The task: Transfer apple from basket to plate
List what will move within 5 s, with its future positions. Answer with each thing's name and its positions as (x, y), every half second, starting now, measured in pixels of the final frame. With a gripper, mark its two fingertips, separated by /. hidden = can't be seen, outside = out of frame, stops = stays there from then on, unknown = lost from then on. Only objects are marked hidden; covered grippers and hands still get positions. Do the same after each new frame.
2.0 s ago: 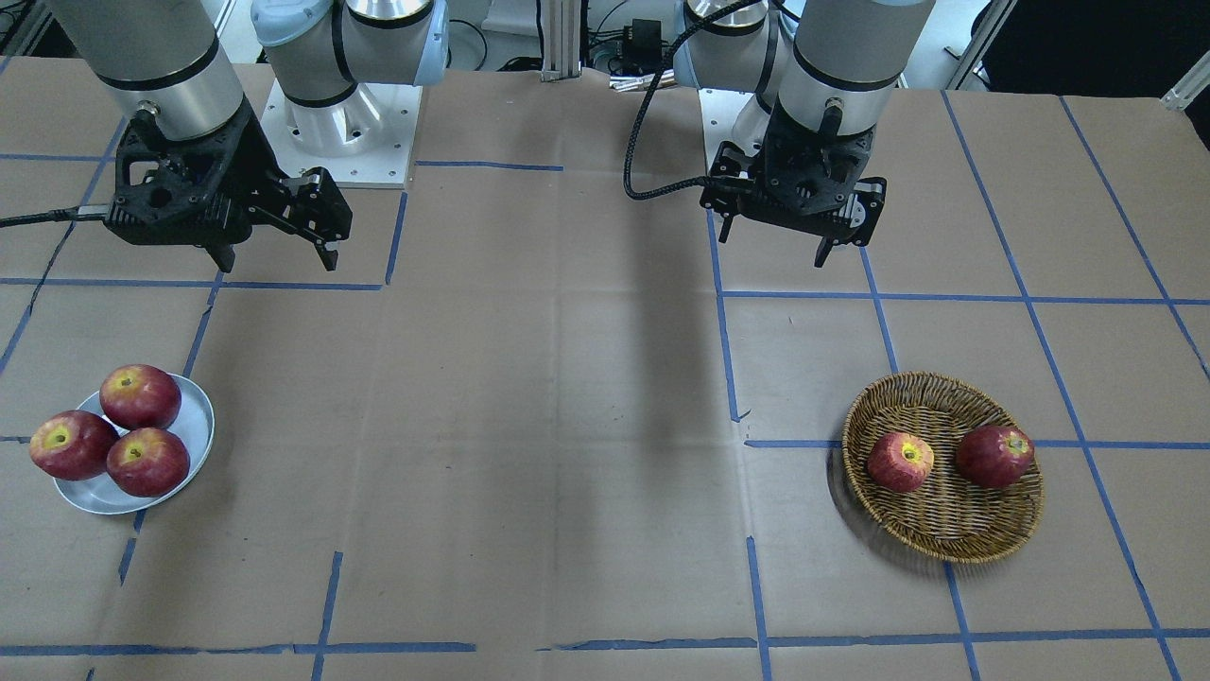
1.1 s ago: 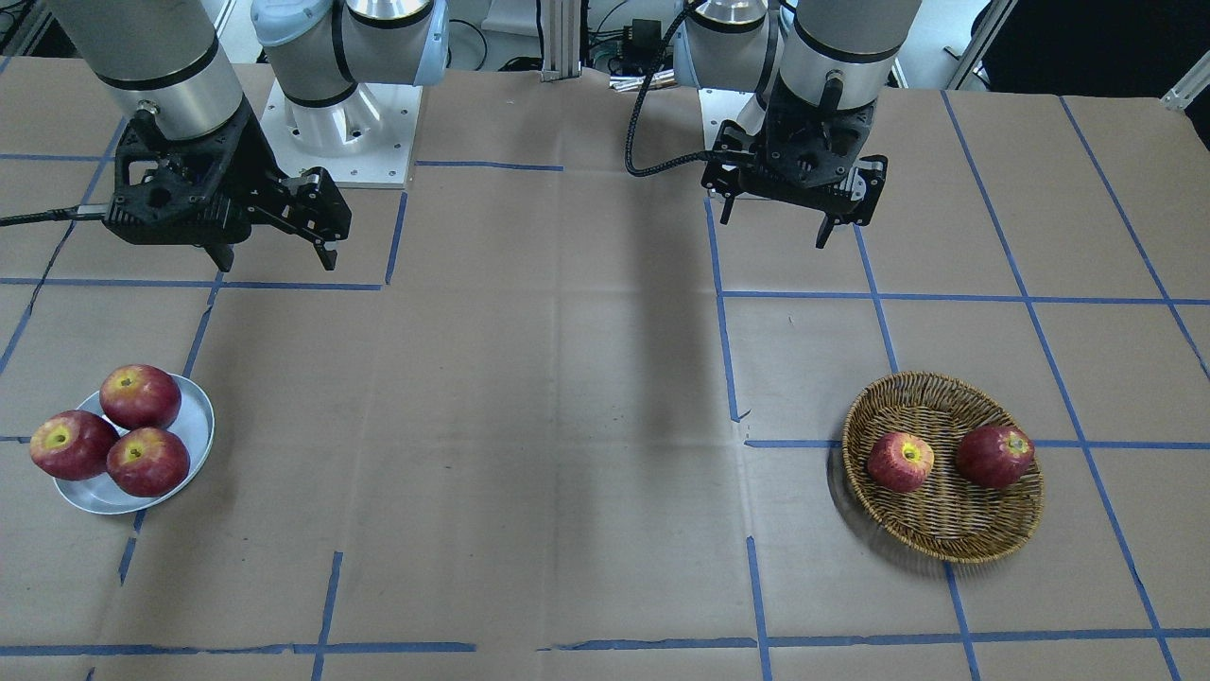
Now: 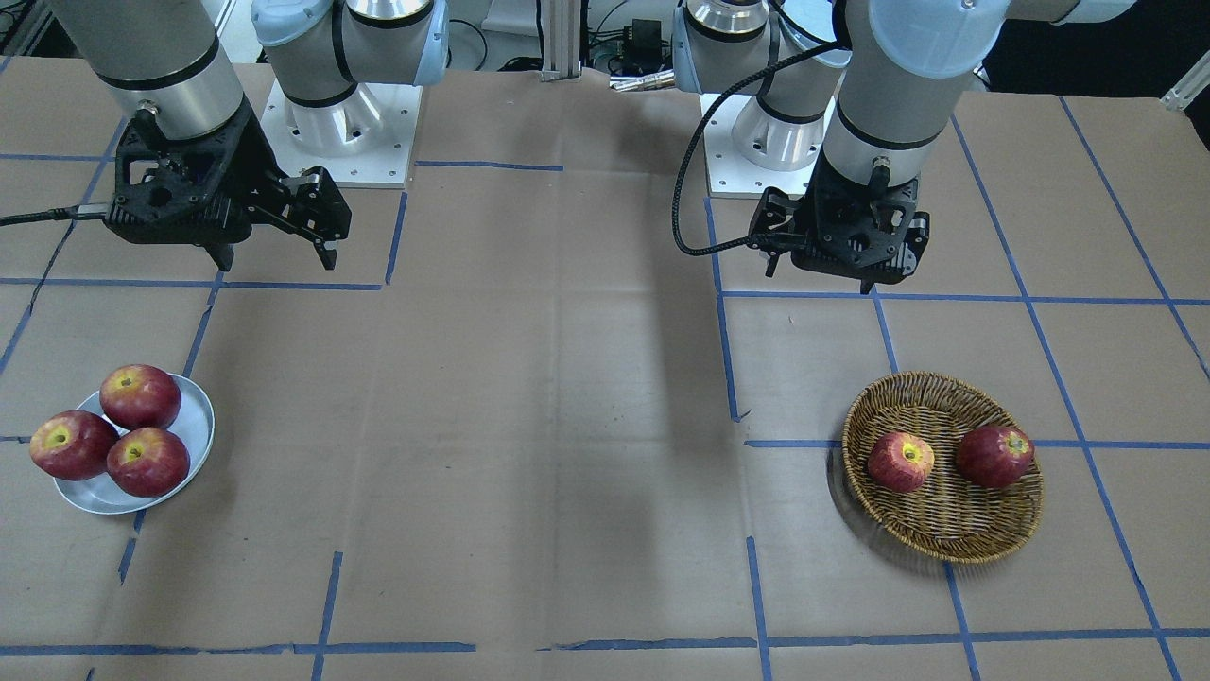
red-yellow apple: (902, 462) (902, 462) (902, 462) (902, 462) (901, 462) (884, 473) (867, 484) (822, 488) (692, 472) (631, 460) (582, 450)
robot's left gripper: (856, 286)/(771, 270) (898, 314)/(814, 293) (951, 389)/(872, 368) (956, 448)/(883, 429) (941, 469)/(872, 449) (926, 475)/(877, 462) (933, 485)/(891, 474) (840, 497)/(795, 489) (676, 473)/(634, 467) (587, 467)/(547, 461) (569, 458)/(531, 451)

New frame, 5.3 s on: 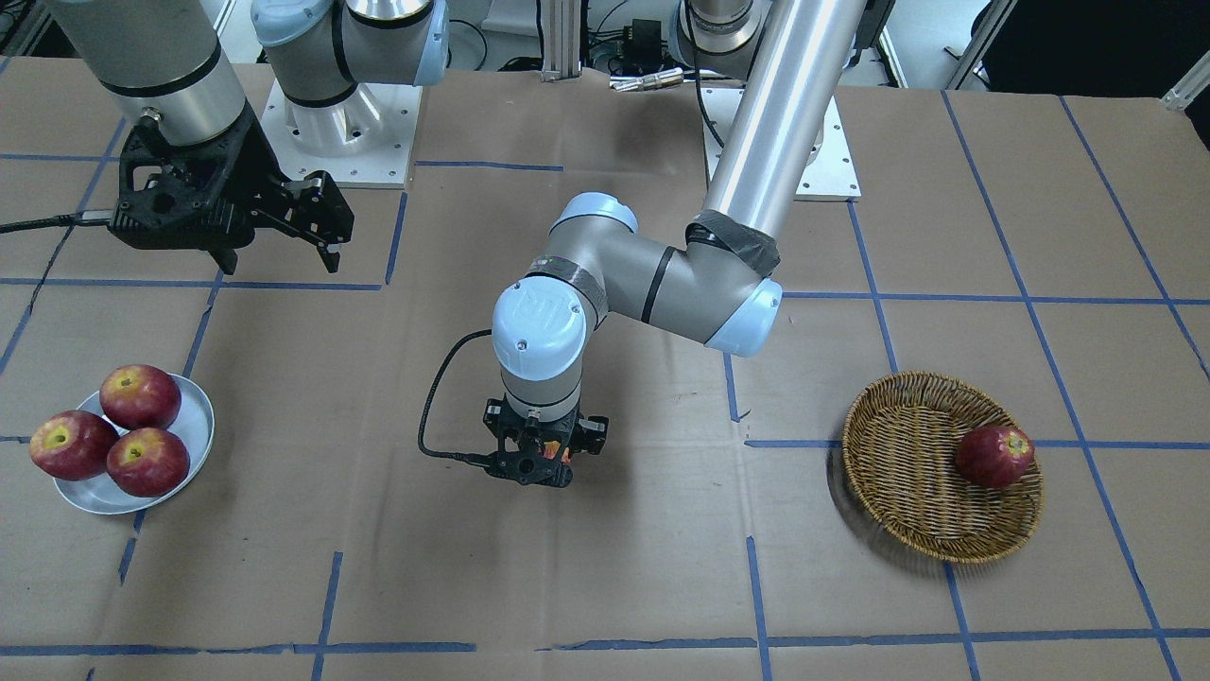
red-yellow apple: (548, 443) (548, 443) (548, 443) (548, 443) (548, 443) (548, 443) (548, 443) (548, 443) (545, 446) (482, 439) (281, 405)
robot's left gripper: (569, 452)/(531, 446) (576, 450)/(526, 442) (620, 418)/(545, 408) (764, 340)/(676, 326) (870, 273)/(776, 259) (888, 257)/(795, 245) stops
robot's right gripper: (332, 265)/(238, 267) (332, 265)/(239, 267) (332, 267)/(238, 268) (337, 283)/(243, 282) (449, 346)/(361, 343) (555, 400)/(476, 395) (583, 434)/(512, 430) (584, 438)/(517, 434) (570, 444)/(527, 442) (511, 430)/(464, 425) (288, 393)/(235, 390)

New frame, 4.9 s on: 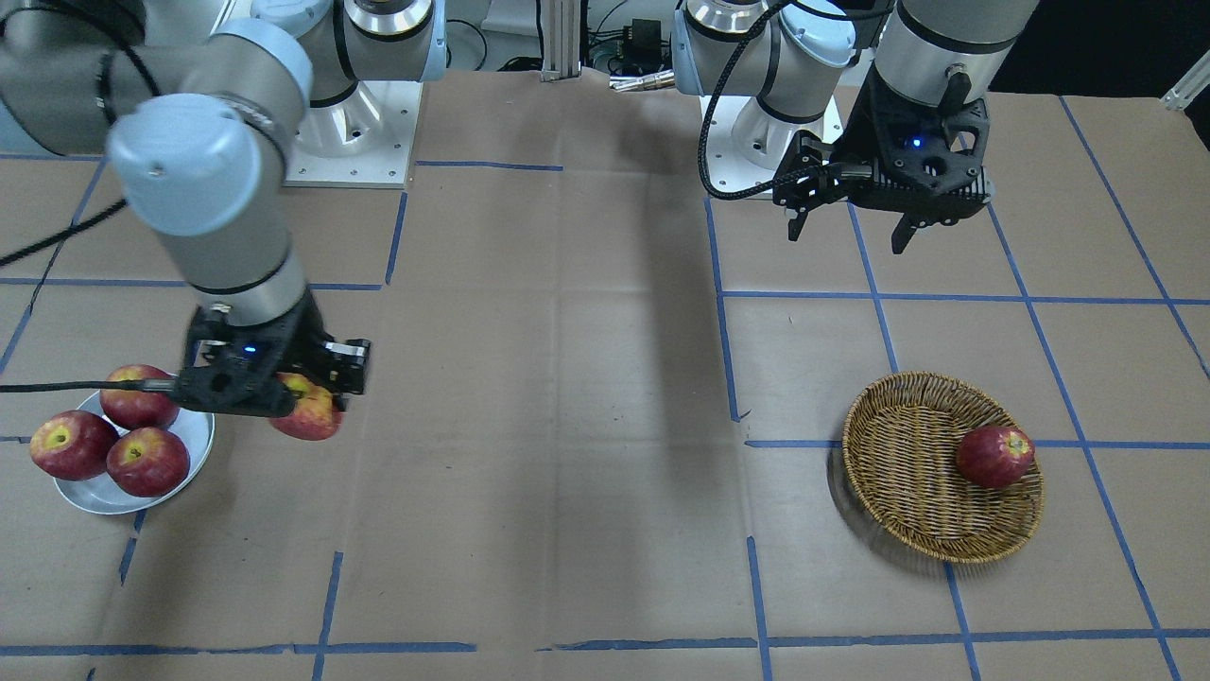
red-yellow apple: (306, 407) (155, 394) (56, 389) (74, 401) (91, 412) stops
robot's right gripper: (327, 399)/(275, 396) (129, 371)/(78, 372) (101, 389)/(53, 392) (118, 401)/(73, 405) (121, 409)/(74, 413) (120, 392)/(36, 398) (128, 318)/(35, 321) (237, 258)/(143, 258) (320, 239)/(228, 238) stops

